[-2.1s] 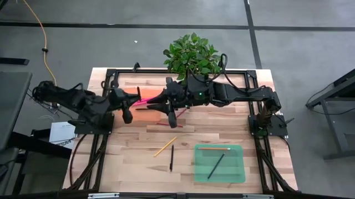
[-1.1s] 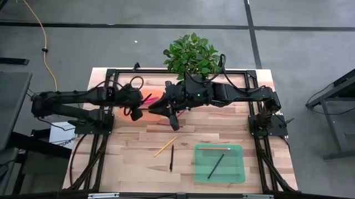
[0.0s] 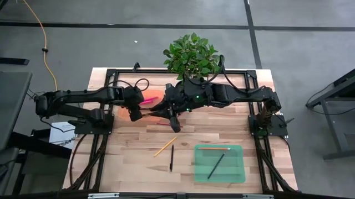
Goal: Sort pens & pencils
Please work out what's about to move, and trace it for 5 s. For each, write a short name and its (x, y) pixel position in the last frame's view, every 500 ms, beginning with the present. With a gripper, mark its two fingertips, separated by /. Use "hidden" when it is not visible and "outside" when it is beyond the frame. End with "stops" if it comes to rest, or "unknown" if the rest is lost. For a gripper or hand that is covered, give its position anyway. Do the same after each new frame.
robot's left gripper: (139, 104)/(140, 107) (147, 103)/(147, 106) (148, 118)/(148, 122) (149, 138)/(148, 143) (159, 150)/(159, 154) (165, 153)/(167, 157) (166, 159)/(168, 162) (168, 160)/(171, 163) (170, 158)/(172, 161) (171, 157)/(174, 159) (170, 155)/(173, 158)
robot's right gripper: (151, 115)/(151, 112) (159, 120)/(159, 117) (163, 125)/(163, 122) (166, 134)/(166, 131) (172, 136)/(172, 132) (198, 132)/(197, 128) (212, 138)/(211, 134) (215, 139)/(214, 135) stops

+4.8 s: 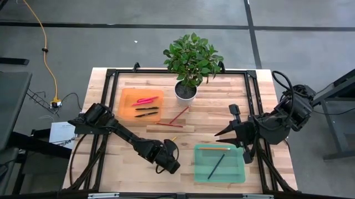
robot's right gripper: (216, 141)/(215, 137) (216, 141)/(215, 137) (219, 144)/(217, 140) (218, 143)/(217, 139) (218, 143)/(217, 139) (218, 143)/(217, 139) (218, 142)/(217, 139) (218, 133)/(217, 129) (246, 110)/(244, 106) (248, 113)/(246, 109) (247, 114)/(245, 110)

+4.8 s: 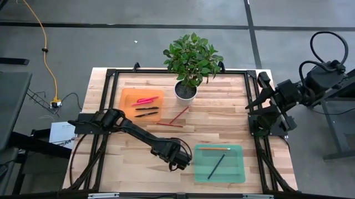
black pen: (171, 158) (171, 158) (159, 162) stops
robot's left gripper: (169, 158)/(172, 160) (171, 157)/(174, 159) (171, 159)/(175, 161) (166, 156)/(169, 158) (162, 157)/(165, 159) (159, 151)/(162, 154) (157, 141)/(161, 143) (140, 152)/(144, 155) (145, 157)/(149, 159) (153, 152)/(156, 153) (156, 156)/(159, 157)
robot's right gripper: (247, 114)/(245, 110) (247, 114)/(245, 110) (247, 114)/(245, 110) (247, 114)/(245, 110) (246, 114)/(245, 110) (246, 114)/(245, 110) (246, 114)/(244, 110) (241, 116)/(239, 112) (238, 118)/(236, 114) stops

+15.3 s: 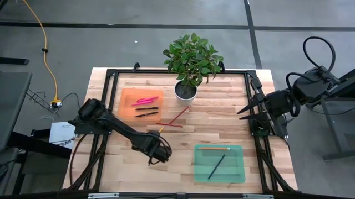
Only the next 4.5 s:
black pen: (153, 153) (153, 143) (152, 131) (149, 117) (145, 106) (141, 101) (139, 99) (144, 108) hidden (147, 112)
robot's left gripper: (153, 149)/(154, 150) (154, 139)/(155, 140) (153, 127)/(155, 128) (150, 113)/(151, 114) (146, 101)/(147, 102) (142, 97)/(143, 98) (141, 97)/(142, 99) (141, 96)/(142, 100) (145, 103)/(146, 107) (151, 107)/(152, 111)
robot's right gripper: (238, 119)/(237, 115) (237, 117)/(236, 113) (234, 112)/(233, 107) (231, 104)/(230, 100) (228, 96)/(227, 92) (225, 94)/(225, 90) (210, 100)/(210, 97) (208, 101)/(208, 97) (201, 107)/(200, 104) (195, 109)/(195, 106)

